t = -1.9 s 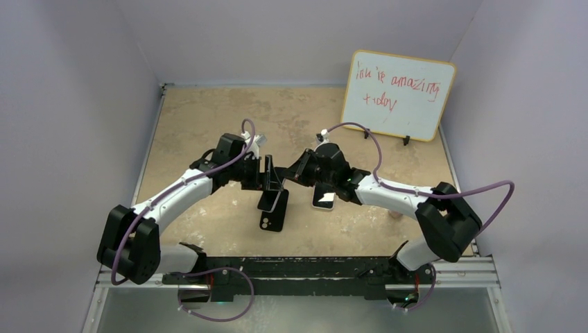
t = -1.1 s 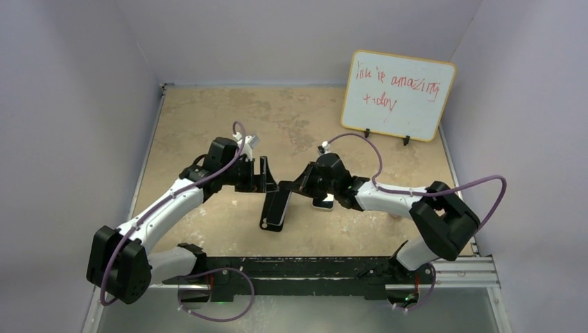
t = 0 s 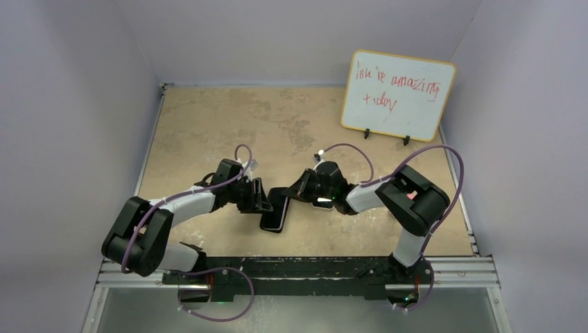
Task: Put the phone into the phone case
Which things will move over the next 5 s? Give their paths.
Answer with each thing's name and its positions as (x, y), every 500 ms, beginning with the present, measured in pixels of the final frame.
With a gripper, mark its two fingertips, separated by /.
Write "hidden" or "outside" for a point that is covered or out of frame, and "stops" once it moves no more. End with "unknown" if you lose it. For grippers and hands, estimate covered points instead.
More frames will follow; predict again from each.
black phone: (275, 209) (283, 209) stops
black phone case: (275, 211) (284, 211) stops
robot's left gripper: (265, 211)/(273, 209) (274, 216)/(281, 214) (278, 218)/(284, 217) (274, 216)/(280, 214) (272, 211)/(279, 209) (277, 212)/(282, 210) (279, 212)/(283, 211) (277, 214)/(282, 213) stops
robot's right gripper: (284, 193)/(284, 193) (289, 194)/(289, 194) (291, 193)/(292, 193) (293, 193)/(299, 195) (302, 197)/(306, 197) (301, 200)/(302, 200) (297, 201)/(297, 201) (295, 200)/(295, 200) (292, 199)/(301, 199) (287, 205)/(303, 206) (280, 204)/(296, 207)

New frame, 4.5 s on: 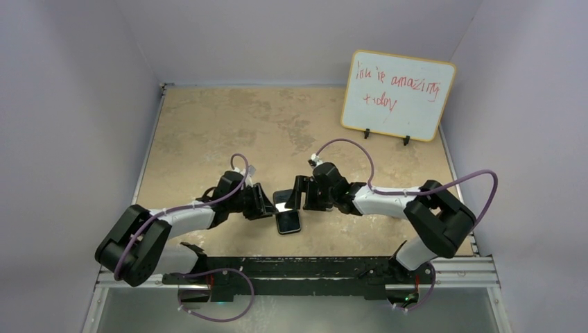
black phone: (288, 212) (287, 212) (282, 212) (281, 212) (281, 211) (278, 211) (278, 210) (281, 210) (282, 207) (287, 196) (288, 186)
black phone case: (288, 212) (287, 212) (282, 212) (281, 212) (281, 211) (279, 211) (279, 211) (281, 211) (282, 208) (287, 196) (288, 186)
robot's left gripper: (273, 213)/(278, 211) (275, 213)/(278, 212) (272, 214)/(275, 213) (272, 214)/(275, 213) (272, 215)/(275, 213) (270, 214)/(272, 214) (269, 215)/(271, 214) (270, 214)/(272, 213) (270, 214)/(274, 213) (271, 199)/(283, 196) (285, 190)/(286, 191)
robot's right gripper: (286, 205)/(303, 206) (280, 204)/(296, 207) (281, 199)/(292, 206) (280, 199)/(290, 204) (283, 201)/(289, 204) (279, 200)/(285, 203) (277, 202)/(282, 204) (284, 205)/(284, 205) (285, 205)/(285, 205) (294, 190)/(295, 190) (296, 181)/(296, 181)

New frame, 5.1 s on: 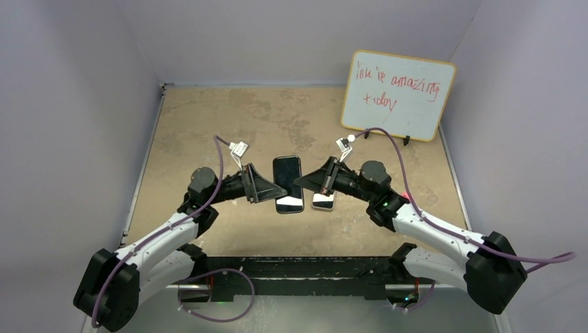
black phone: (288, 185) (287, 185) (286, 184) (286, 183) (286, 184) (287, 185) (288, 188) (289, 195) (290, 198) (289, 191) (287, 184)
black phone case: (288, 185) (287, 185) (286, 184) (286, 183) (286, 184) (287, 185) (288, 188) (289, 195) (290, 198) (289, 191) (287, 184)
robot's right gripper: (295, 181)/(295, 181) (293, 181)/(294, 182) (293, 187)/(298, 187) (294, 197)/(296, 197) (296, 200)/(296, 200) (295, 196)/(298, 197) (296, 198)/(297, 198) (295, 188)/(303, 186) (300, 181)/(300, 181) (300, 182)/(306, 180) (296, 195)/(300, 194)

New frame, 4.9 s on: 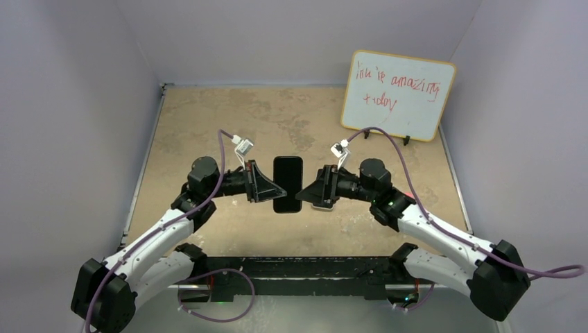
black phone: (288, 184) (287, 182) (284, 178) (282, 174) (281, 176) (279, 174) (278, 175) (278, 175) (281, 180) (285, 191) (288, 187)
black phone case: (288, 184) (287, 182) (284, 178) (282, 174) (281, 176) (279, 174) (278, 175) (278, 175) (281, 180) (285, 191) (288, 187)
robot's left gripper: (285, 190)/(286, 191) (284, 187)/(285, 188) (283, 184)/(284, 185) (281, 181)/(282, 181) (280, 180)/(281, 181) (279, 182)/(280, 182) (278, 182)/(279, 181) (277, 181)/(278, 181) (280, 182)/(281, 182) (282, 196)/(284, 196) (288, 187)/(289, 186)
robot's right gripper: (296, 195)/(303, 193) (297, 195)/(297, 195) (294, 197)/(297, 196) (291, 202)/(293, 202) (292, 198)/(292, 198) (292, 198)/(295, 200) (290, 198)/(294, 201) (290, 197)/(290, 197) (290, 196)/(292, 199) (297, 197)/(308, 204) (302, 196)/(316, 201)

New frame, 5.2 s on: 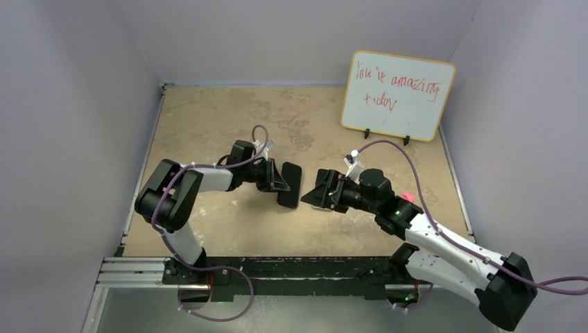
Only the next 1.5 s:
robot's left gripper: (288, 189)/(289, 189) (278, 189)/(286, 187) (262, 174)/(280, 174) (253, 162)/(272, 168)
robot's right gripper: (303, 198)/(317, 202) (302, 198)/(318, 202) (307, 192)/(325, 197) (322, 171)/(346, 174)

